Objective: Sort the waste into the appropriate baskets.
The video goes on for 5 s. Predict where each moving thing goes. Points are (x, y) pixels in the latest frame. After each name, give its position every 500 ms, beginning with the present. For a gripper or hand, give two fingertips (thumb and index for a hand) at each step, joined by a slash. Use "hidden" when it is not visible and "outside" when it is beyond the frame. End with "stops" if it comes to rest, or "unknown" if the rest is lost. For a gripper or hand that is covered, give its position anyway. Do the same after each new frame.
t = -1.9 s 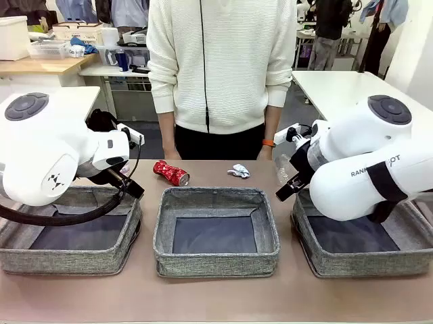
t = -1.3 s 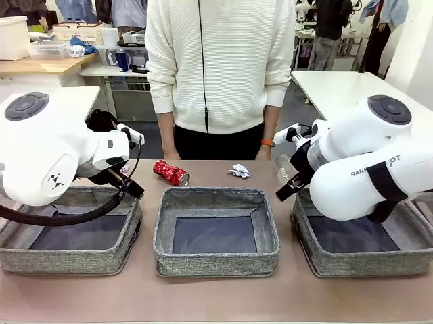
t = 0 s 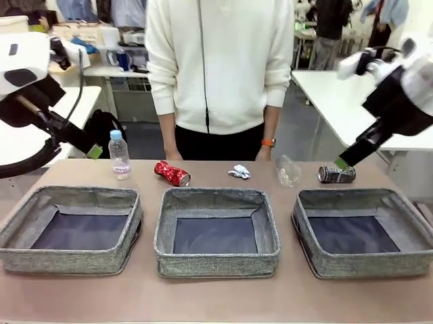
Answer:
hand on the left: (182, 163)/(176, 170) (180, 163)/(175, 170) (181, 163)/(175, 170) (185, 161)/(178, 169) (188, 160)/(181, 168) (182, 150)/(168, 156) (162, 126)/(130, 128) (161, 129)/(129, 132) stops
robot's left gripper: (95, 154)/(68, 136) (100, 162)/(79, 145) (70, 128)/(80, 138) (18, 81)/(47, 110) (39, 101)/(57, 127) (32, 98)/(53, 125) (33, 98)/(53, 125) (33, 98)/(53, 124) (60, 112)/(59, 107) (73, 131)/(64, 121) (77, 136)/(69, 124)
robot's right gripper: (364, 139)/(337, 161) (361, 145)/(336, 163) (343, 141)/(339, 121) (353, 137)/(361, 93) (352, 141)/(356, 99) stops

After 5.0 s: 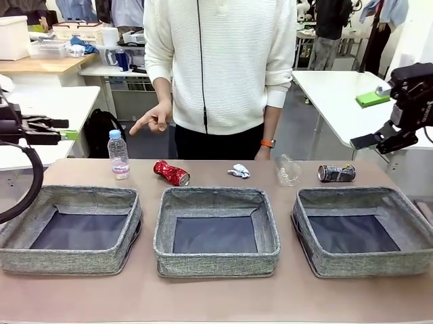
blue-capped plastic bottle with pink label: (119, 156) (119, 156) (119, 156) (120, 156) (121, 156) (122, 157) (146, 159) (145, 168) stops
crushed red can: (171, 173) (171, 173) (171, 173) (171, 173) (171, 173) (171, 173) (174, 172) (183, 168) (180, 170) (177, 171) (175, 172)
hand on the left: (162, 130)/(131, 134) (163, 130)/(132, 134) (164, 130)/(134, 134) (165, 130)/(135, 135) (165, 130)/(136, 135) (165, 130)/(137, 136) (165, 131)/(138, 137) (166, 132)/(139, 138) (166, 132)/(140, 139) (167, 132)/(141, 139) (169, 132)/(144, 139)
robot's left gripper: (77, 136)/(69, 124) (82, 153)/(80, 140) (94, 162)/(91, 149) (112, 161)/(109, 149) (126, 161)/(124, 149) (130, 159)/(128, 149) (131, 154)/(130, 150) (134, 153)/(134, 153) (129, 155)/(129, 150) (116, 157)/(117, 141) (119, 165)/(127, 145)

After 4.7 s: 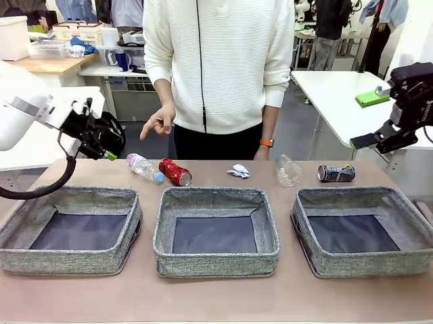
blue-capped plastic bottle with pink label: (144, 168) (144, 168) (144, 168) (144, 169) (145, 170) (142, 170) (122, 154) (99, 128) (101, 120) (103, 113) (104, 124)
hand on the left: (167, 132)/(141, 139) (170, 131)/(145, 138) (173, 130)/(149, 138) (174, 130)/(149, 138) (175, 130)/(150, 138) (175, 131)/(150, 138) (174, 132)/(157, 137) (171, 137)/(166, 141) (167, 148)/(161, 154) (162, 159)/(157, 167) (164, 161)/(158, 169)
hand on the right: (254, 163)/(259, 170) (254, 163)/(259, 170) (254, 163)/(260, 170) (254, 163)/(260, 170) (254, 163)/(260, 170) (254, 163)/(260, 170) (254, 163)/(259, 170) (251, 162)/(256, 170) (244, 162)/(250, 169) (238, 161)/(243, 169) (238, 162)/(244, 169)
robot's left gripper: (114, 159)/(118, 138) (122, 165)/(131, 146) (130, 169)/(141, 152) (135, 173)/(147, 157) (141, 175)/(145, 170) (142, 173)/(142, 172) (124, 161)/(126, 157) (70, 134)/(68, 131) (104, 116)/(100, 117) (118, 115)/(114, 117) (116, 127)/(109, 129)

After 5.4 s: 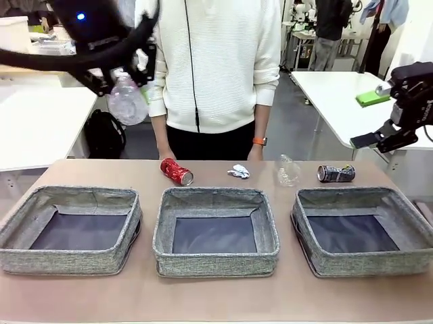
blue-capped plastic bottle with pink label: (127, 99) (178, 78) (194, 73) (195, 72) (194, 73) (194, 73) (194, 73) (194, 73) (198, 100) (196, 173) (203, 190)
hand on the left: (175, 161)/(168, 169) (179, 161)/(172, 169) (180, 161)/(173, 169) (181, 161)/(175, 169) (182, 161)/(175, 169) (191, 138)/(188, 146) (220, 140)/(203, 156) (221, 145)/(204, 162) stops
hand on the right: (248, 162)/(253, 169) (252, 163)/(257, 170) (253, 163)/(258, 170) (254, 163)/(259, 170) (254, 163)/(260, 170) (257, 163)/(261, 170) stops
robot's left gripper: (146, 102)/(135, 105) (200, 85)/(188, 86) (212, 79)/(200, 81) (212, 79)/(201, 80) (212, 79)/(200, 81) (212, 79)/(200, 81) (212, 79)/(200, 81) (212, 79)/(200, 81) (214, 86)/(202, 87) (208, 168)/(199, 168) (214, 197)/(206, 197)

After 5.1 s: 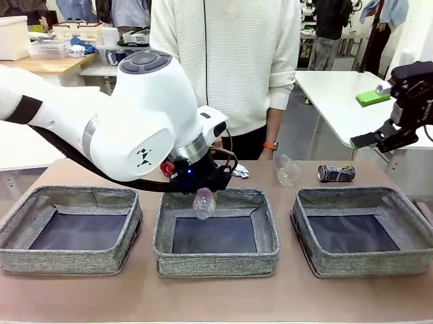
blue-capped plastic bottle with pink label: (204, 194) (206, 194) (221, 231) stops
hand on the left: (223, 148)/(205, 164) (221, 147)/(204, 164) (218, 147)/(202, 163) (205, 147)/(192, 162) (176, 157)/(171, 163) (165, 161)/(159, 169) (170, 161)/(163, 169) (181, 161)/(174, 169) stops
hand on the right: (258, 163)/(263, 171) (257, 163)/(262, 170) (255, 163)/(260, 170) (252, 162)/(258, 169) (243, 161)/(249, 169) (240, 161)/(246, 169) (243, 161)/(248, 169) (250, 161)/(256, 169) (251, 146)/(252, 153) (256, 131)/(269, 145) (260, 123)/(282, 142)
robot's left gripper: (216, 196)/(208, 197) (228, 192)/(195, 194) (229, 191)/(194, 193) (227, 190)/(191, 192) (171, 110)/(142, 134) (64, 94)/(63, 138) (58, 98)/(62, 143) (58, 94)/(61, 139) stops

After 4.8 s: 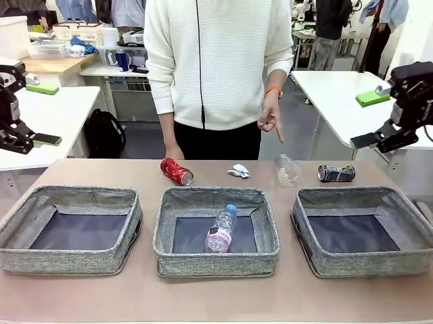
robot's right gripper: (353, 143)/(357, 101) (361, 169)/(351, 138) (387, 138)/(358, 129) (383, 142)/(354, 133) (324, 125)/(296, 118) (310, 136)/(283, 133) (306, 140)/(280, 137) (305, 155)/(279, 154) (302, 166)/(277, 165) (303, 171)/(279, 170) (299, 175)/(282, 175)

